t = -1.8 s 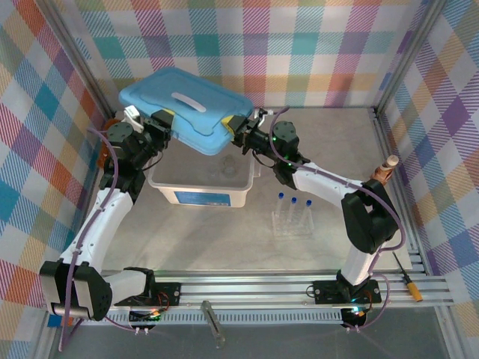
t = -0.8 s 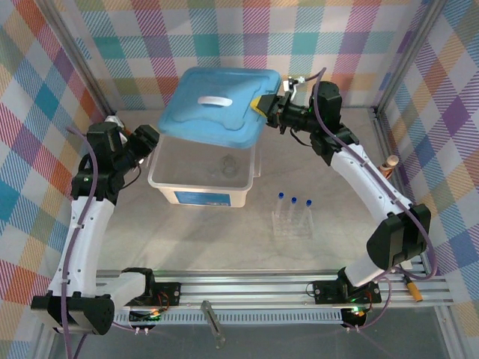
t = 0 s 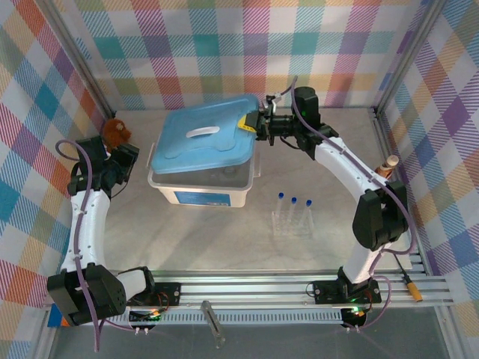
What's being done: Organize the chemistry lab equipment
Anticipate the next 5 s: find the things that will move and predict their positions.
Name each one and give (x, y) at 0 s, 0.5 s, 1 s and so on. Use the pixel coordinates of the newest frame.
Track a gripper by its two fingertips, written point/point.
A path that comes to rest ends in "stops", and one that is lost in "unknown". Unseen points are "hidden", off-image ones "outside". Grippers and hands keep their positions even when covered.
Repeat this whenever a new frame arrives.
blue plastic lid: (205, 135) (199, 144) (199, 147) (199, 149) (200, 151) (202, 152) (203, 155) stops
robot's left gripper: (130, 165)/(135, 152) (130, 166)/(134, 153) (131, 165)/(135, 152) (134, 161)/(138, 149) (140, 155)/(145, 144) (164, 153)/(171, 142) (170, 151)/(177, 141) stops
robot's right gripper: (238, 125)/(238, 127) (230, 131)/(231, 133) (231, 136)/(231, 138) (232, 138)/(232, 139) (235, 141)/(236, 143) (237, 146)/(238, 148) (239, 150)/(241, 154) (245, 147)/(251, 156) (252, 145)/(261, 153) (240, 150)/(249, 158) (239, 154)/(248, 161)

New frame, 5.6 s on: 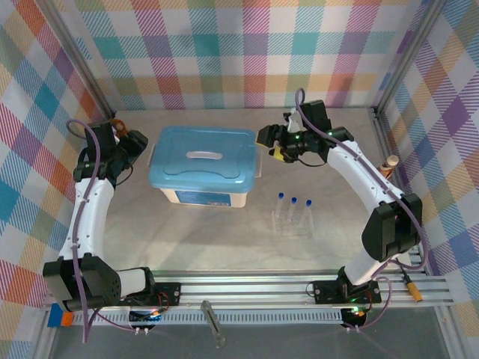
blue plastic lid: (204, 158) (204, 158) (204, 158) (205, 158) (206, 157) (208, 157) (210, 156) (215, 151) (221, 147) stops
white plastic storage box: (204, 168) (204, 168) (205, 167) (206, 167) (207, 166) (209, 166) (210, 165) (216, 160) (221, 156) stops
robot's left gripper: (133, 151)/(142, 139) (139, 161)/(148, 149) (147, 160)/(156, 148) (150, 158)/(158, 146) (152, 158)/(161, 146) (155, 157)/(166, 147) (159, 156)/(169, 150) (166, 152)/(177, 146) (173, 146)/(185, 139) (162, 149)/(177, 138) (138, 156)/(156, 144)
robot's right gripper: (256, 142)/(269, 153) (257, 149)/(272, 161) (253, 154)/(268, 166) (245, 158)/(259, 170) (245, 158)/(256, 165) (247, 157)/(258, 162) (250, 156)/(259, 159) (255, 152)/(264, 155) (258, 141)/(270, 145) (263, 140)/(283, 147) (298, 145)/(322, 152)

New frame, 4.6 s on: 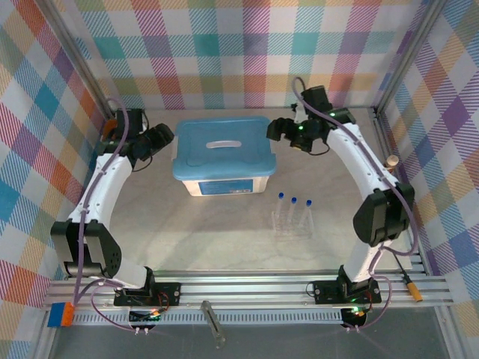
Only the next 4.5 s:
robot's left gripper: (153, 147)/(169, 136) (134, 160)/(157, 147) (136, 167)/(162, 160) (149, 176)/(174, 173) (156, 176)/(179, 174) (156, 179)/(181, 179) stops
robot's right gripper: (270, 137)/(291, 144) (301, 150)/(326, 156) (311, 162)/(336, 163) (308, 169)/(333, 168) (311, 174)/(336, 173) stops

